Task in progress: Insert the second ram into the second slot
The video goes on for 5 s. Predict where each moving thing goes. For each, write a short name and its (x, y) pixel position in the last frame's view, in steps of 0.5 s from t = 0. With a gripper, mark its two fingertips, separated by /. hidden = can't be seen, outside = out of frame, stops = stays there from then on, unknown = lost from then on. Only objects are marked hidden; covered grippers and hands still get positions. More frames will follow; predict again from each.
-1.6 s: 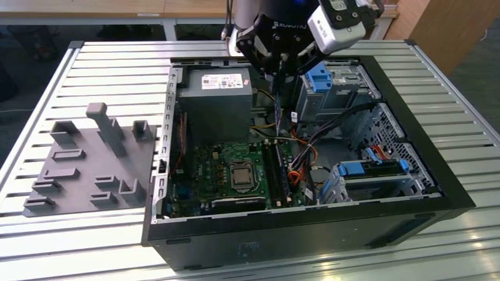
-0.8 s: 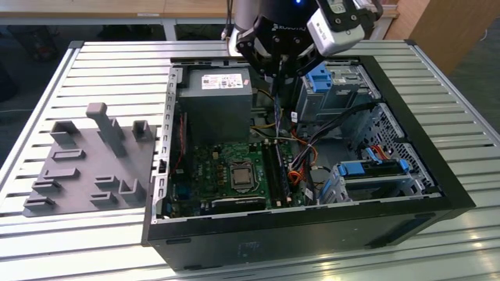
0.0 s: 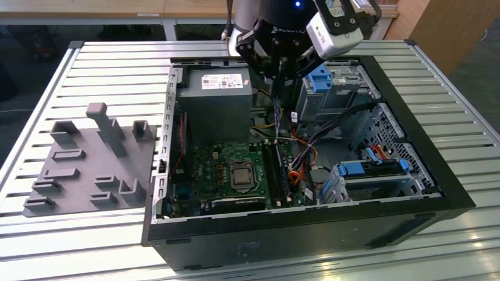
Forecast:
RAM stick: (277, 112) (277, 113) (276, 114) (276, 115) (276, 116) (276, 117) (275, 118) stops
gripper: (279, 95)/(276, 95) (279, 97)/(276, 97) (278, 98)/(276, 98) (278, 99)/(276, 99) (278, 101)/(275, 101) (278, 102)/(275, 102) (277, 103)/(275, 103) stops

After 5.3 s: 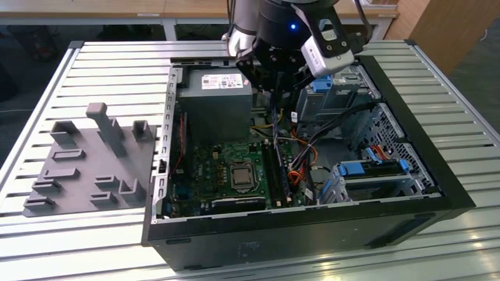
RAM stick: (275, 123) (275, 124) (275, 125) (275, 126) (275, 127) (275, 128) (275, 130) stops
gripper: (277, 107)/(274, 107) (276, 108)/(274, 108) (276, 109)/(274, 109) (276, 110)/(274, 110) (276, 112)/(273, 112) (275, 113)/(273, 113) stops

